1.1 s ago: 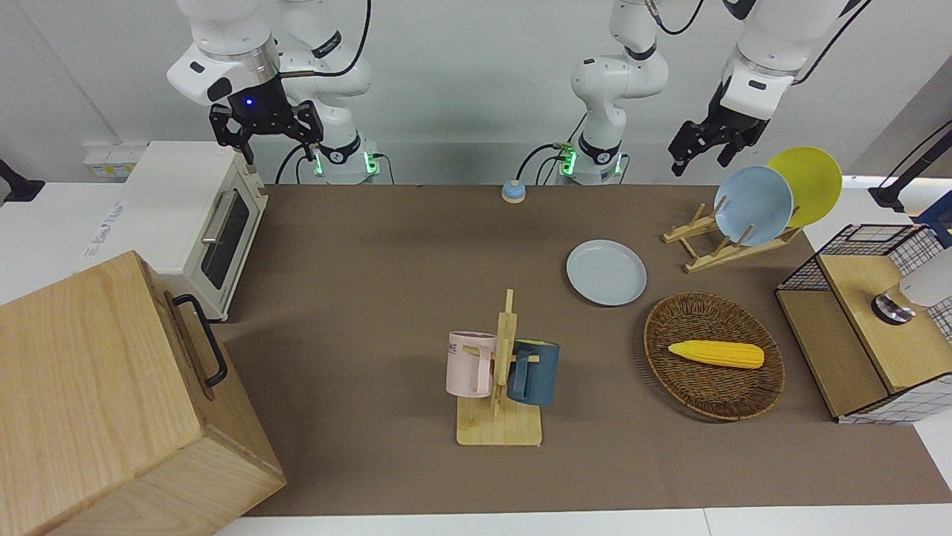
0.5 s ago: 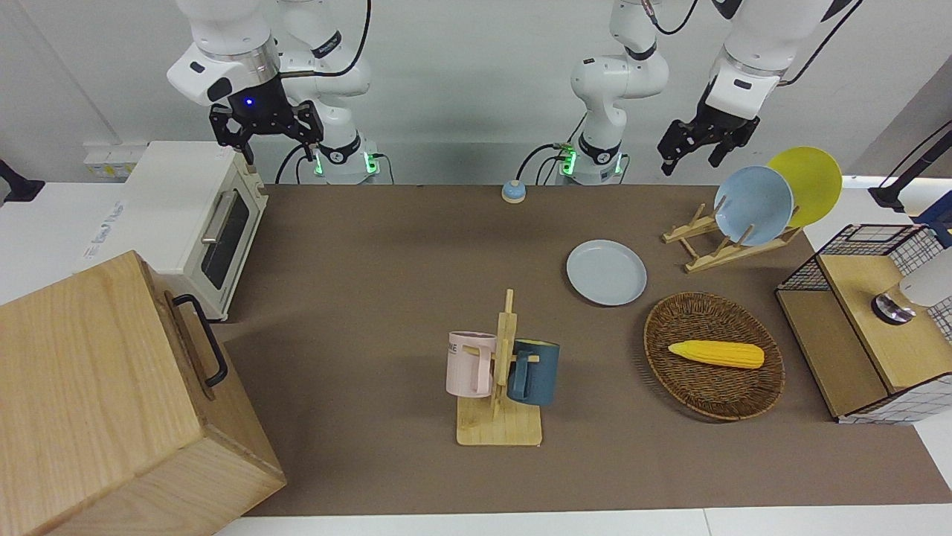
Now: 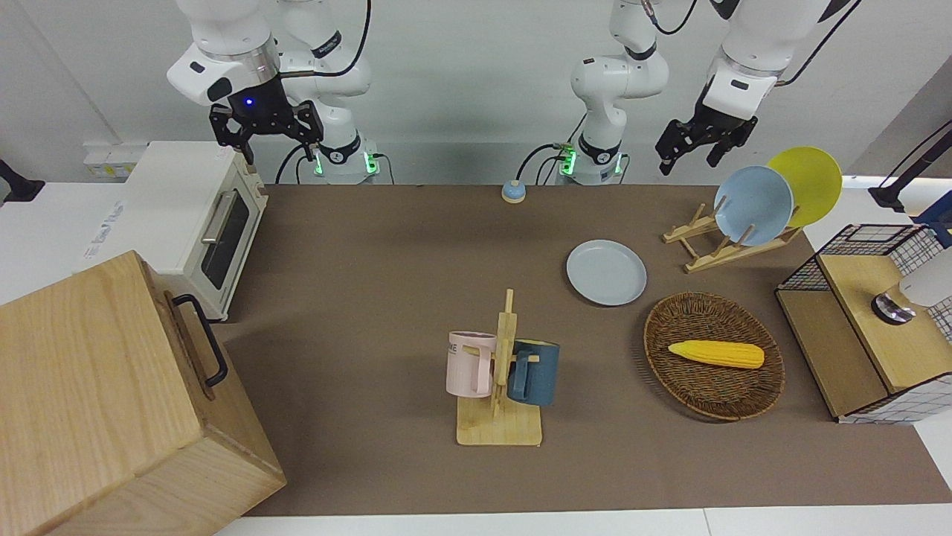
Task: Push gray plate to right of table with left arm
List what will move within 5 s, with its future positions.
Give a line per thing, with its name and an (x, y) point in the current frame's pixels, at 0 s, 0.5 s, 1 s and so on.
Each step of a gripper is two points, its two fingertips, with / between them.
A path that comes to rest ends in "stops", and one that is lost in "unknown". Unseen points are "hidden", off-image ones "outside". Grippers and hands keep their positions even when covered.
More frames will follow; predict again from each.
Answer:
gray plate: (607, 272) (607, 272) (607, 272) (607, 272) (607, 272) (605, 272) (580, 270) (511, 268) (453, 264) (421, 262) (403, 262)
right gripper: (665, 173)/(712, 165) (673, 179)/(718, 171) (675, 203)/(718, 195) (659, 240)/(693, 233) (638, 257)/(668, 251) (631, 264)/(640, 262) (608, 262)/(614, 260) (539, 259)/(545, 258) (481, 254)/(487, 254) (447, 253)/(459, 252) (425, 255)/(449, 252)

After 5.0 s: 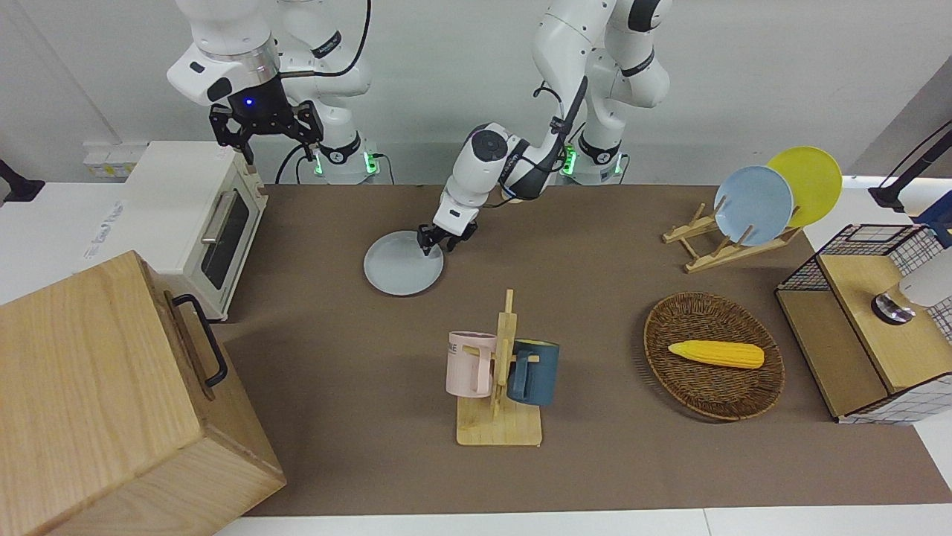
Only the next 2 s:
right gripper: (425, 255)/(449, 252) (495, 246)/(537, 245) (586, 243)/(632, 243) (658, 202)/(709, 200) (686, 173)/(738, 168)

